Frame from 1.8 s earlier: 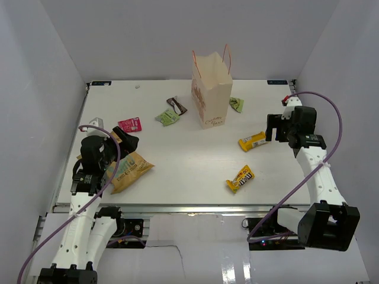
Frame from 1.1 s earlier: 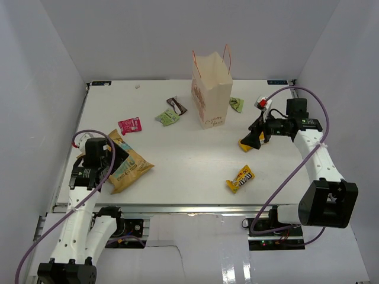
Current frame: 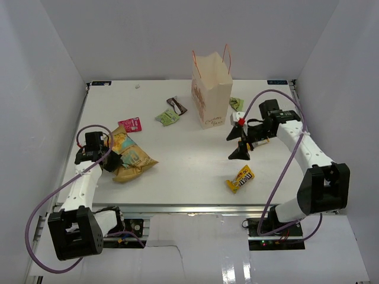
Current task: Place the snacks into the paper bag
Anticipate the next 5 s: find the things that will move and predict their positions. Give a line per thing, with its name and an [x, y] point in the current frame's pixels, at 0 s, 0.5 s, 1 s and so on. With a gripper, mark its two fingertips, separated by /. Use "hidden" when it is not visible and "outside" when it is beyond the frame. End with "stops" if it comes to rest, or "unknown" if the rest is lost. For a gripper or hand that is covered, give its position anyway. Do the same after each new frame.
large tan chip bag: [127, 156] [145, 152] [148, 155] [151, 151] [155, 116] [163, 75] [194, 36] [222, 28] [224, 22] [230, 51] [231, 67]
paper bag with orange handles: [211, 91] [211, 91] [211, 91] [211, 91] [211, 91] [211, 91] [217, 94] [227, 100] stops
robot's left gripper: [122, 162]/[122, 162] [141, 161]/[141, 161] [145, 163]/[145, 163] [146, 163]/[146, 163] [130, 142]/[138, 130] [114, 140]/[127, 129] [117, 147]/[129, 137] [117, 150]/[130, 139] [118, 150]/[130, 139] [119, 152]/[131, 141] [120, 153]/[132, 142]
robot's right gripper: [228, 157]/[226, 140] [189, 174]/[179, 155] [177, 172]/[165, 157] [170, 161]/[167, 158] [177, 154]/[177, 154] [189, 67]/[189, 67] [227, 30]/[227, 30] [236, 21]/[236, 21] [241, 11]/[241, 11] [244, 40]/[244, 40] [245, 60]/[245, 60]

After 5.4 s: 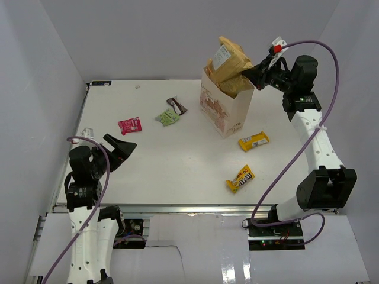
large tan chip bag: [230, 72] [231, 79] [224, 86] [219, 92] stops
paper bag with orange handles: [226, 99] [226, 101] [223, 95] [221, 93] stops
yellow snack bar: [253, 141] [253, 141] [253, 141] [253, 141] [253, 141] [253, 142] [248, 128] [234, 85] [222, 63] hidden hidden
robot's left gripper: [123, 154]/[135, 143] [127, 153]/[138, 142] [130, 151]/[140, 140] [132, 156]/[142, 146] [135, 161]/[144, 150] [136, 161]/[145, 151] [137, 163]/[145, 153] [137, 163]/[145, 153] [137, 163]/[145, 152] [143, 155]/[152, 142] [154, 129]/[165, 119]
robot's right gripper: [243, 71]/[243, 71] [241, 74]/[241, 74] [225, 72]/[234, 65] [259, 78]/[275, 69] [256, 152]/[256, 136] [249, 142]/[248, 135] [246, 143]/[246, 143] [236, 93]/[236, 93] [221, 56]/[221, 56] [226, 68]/[236, 65] [250, 105]/[262, 95]

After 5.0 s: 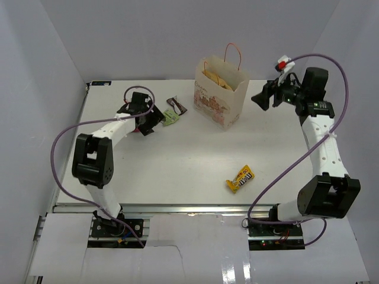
green snack packet: [168, 118] [168, 118] [169, 124] [180, 150] [183, 152] [204, 106] [222, 60] [218, 60] hidden hidden hidden
robot's left gripper: [153, 130]/[165, 120] [159, 121]/[166, 116] [163, 126]/[164, 126] [175, 151]/[176, 150] [177, 154]/[178, 154] [158, 143]/[171, 139] [147, 154]/[162, 149] [143, 159]/[159, 152] [129, 139]/[139, 124] [127, 138]/[132, 125] [129, 131]/[130, 128]
robot's right gripper: [251, 97]/[263, 88] [245, 141]/[252, 130] [226, 159]/[226, 152] [186, 154]/[195, 147] [182, 154]/[182, 154] [197, 117]/[197, 117] [229, 53]/[230, 52] [217, 67]/[224, 61] [238, 77]/[249, 65] [233, 128]/[240, 117] [232, 133]/[236, 122]

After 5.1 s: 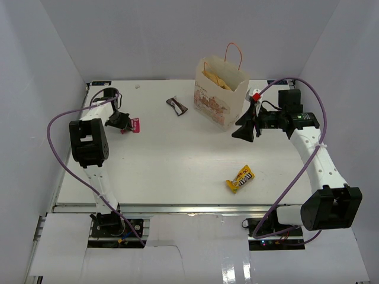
red snack packet: [130, 125] [147, 133] [177, 148] [193, 151] [207, 116] [232, 62] [231, 89] stops
yellow M&M's packet: [240, 179] [240, 179] [240, 179] [240, 179] [240, 179] [240, 179] [240, 179] [240, 179] [236, 179] [218, 172] [215, 158]
robot's left gripper: [130, 129]/[130, 129] [140, 137]/[140, 137] [179, 158]/[179, 158] [186, 159]/[187, 159] [173, 151]/[181, 151] [170, 159]/[180, 159] [194, 163]/[207, 165] [234, 170]/[245, 179] [236, 179]/[240, 182] [214, 169]/[217, 170] [216, 158]/[220, 159]
robot's right gripper: [231, 134]/[235, 124] [223, 143]/[227, 136] [192, 153]/[199, 150] [190, 157]/[190, 157] [206, 110]/[206, 110] [230, 59]/[230, 59] [237, 73]/[249, 65] [254, 134]/[262, 128] [253, 137]/[259, 131] [235, 152]/[242, 149] [209, 146]/[216, 146]

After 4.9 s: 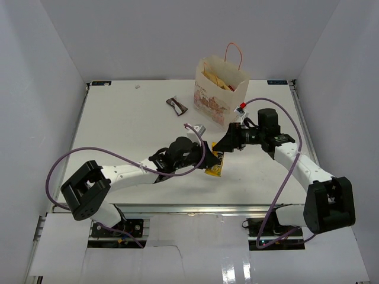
large tan chip bag: [219, 92] [219, 92] [219, 92] [219, 92] [219, 92] [218, 92] [217, 93] [210, 95] stops
yellow M&M's packet: [216, 159] [213, 156] [225, 105] [232, 73] hidden hidden hidden hidden hidden hidden hidden
green snack packet: hidden hidden hidden hidden hidden hidden hidden [236, 105] [236, 105] [239, 105] [262, 74]
robot's left gripper: [216, 160]/[220, 161] [214, 154]/[218, 155] [202, 149]/[214, 152] [181, 160]/[194, 161] [180, 162]/[194, 162] [180, 162]/[194, 162] [180, 165]/[194, 164] [181, 167]/[195, 166] [182, 166]/[196, 165] [181, 165]/[196, 163] [181, 163]/[196, 161]
robot's right gripper: [213, 148]/[220, 146] [210, 148]/[212, 148] [217, 109]/[218, 108] [232, 57]/[234, 55] [232, 60]/[243, 54] [264, 67]/[274, 68] [238, 104]/[246, 104] [229, 102]/[239, 100] [231, 103]/[239, 99] [238, 101]/[239, 101] [266, 71]/[267, 71]

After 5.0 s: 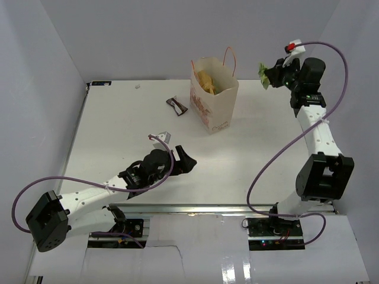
green snack packet: [264, 76] [239, 63] [220, 75] [215, 82] stops
brown snack bar: [176, 106] [176, 106] [176, 106] [176, 106] [175, 106] [176, 128] [184, 152] [191, 162] [202, 122] [218, 66] [217, 88]
robot's left gripper: [181, 163]/[196, 161] [177, 162]/[191, 159] [161, 147]/[173, 135] [173, 108]/[184, 99] [175, 108]/[178, 106] [173, 129]/[174, 128] [186, 169]/[187, 170] [191, 172]/[192, 172] [180, 162]/[189, 168] [167, 164]/[181, 166] [161, 163]/[175, 163]
robot's right gripper: [266, 71]/[267, 71] [227, 62]/[227, 61] [215, 60]/[222, 55] [234, 94]/[242, 82] [246, 112]/[253, 103] [221, 130]/[223, 122] [192, 158]/[199, 154] [187, 159]/[188, 159] [197, 120]/[198, 118] [214, 61]/[216, 60] [214, 69]/[227, 60]

